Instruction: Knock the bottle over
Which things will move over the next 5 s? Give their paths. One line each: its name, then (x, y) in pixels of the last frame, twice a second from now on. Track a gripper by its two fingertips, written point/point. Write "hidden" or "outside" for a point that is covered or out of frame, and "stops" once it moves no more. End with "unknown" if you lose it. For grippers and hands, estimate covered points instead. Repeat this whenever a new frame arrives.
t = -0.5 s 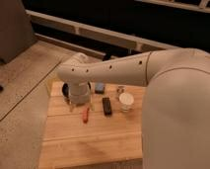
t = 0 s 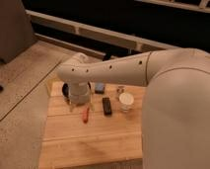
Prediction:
robot's right gripper: (73, 111)/(93, 108) (73, 111)/(93, 108) (73, 111)/(93, 108) (73, 111)/(93, 108) (73, 111)/(93, 108) (76, 108)/(96, 105) (84, 100)/(103, 96) (93, 96)/(111, 94) (100, 90)/(118, 90) (101, 91)/(119, 91) (103, 90)/(120, 90)

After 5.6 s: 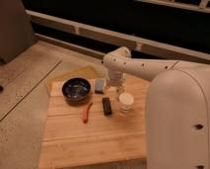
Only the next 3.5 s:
white labeled plastic bottle: (121, 87) (121, 87) (120, 86) (119, 86) (117, 86) (115, 86) (116, 89) (118, 93)
robot's right gripper: (104, 91)/(121, 91) (107, 87)/(123, 87) (109, 85)/(124, 83) (110, 82)/(125, 80) (105, 78)/(120, 74) (100, 78)/(115, 75) (104, 82)/(120, 79) (104, 82)/(120, 80)

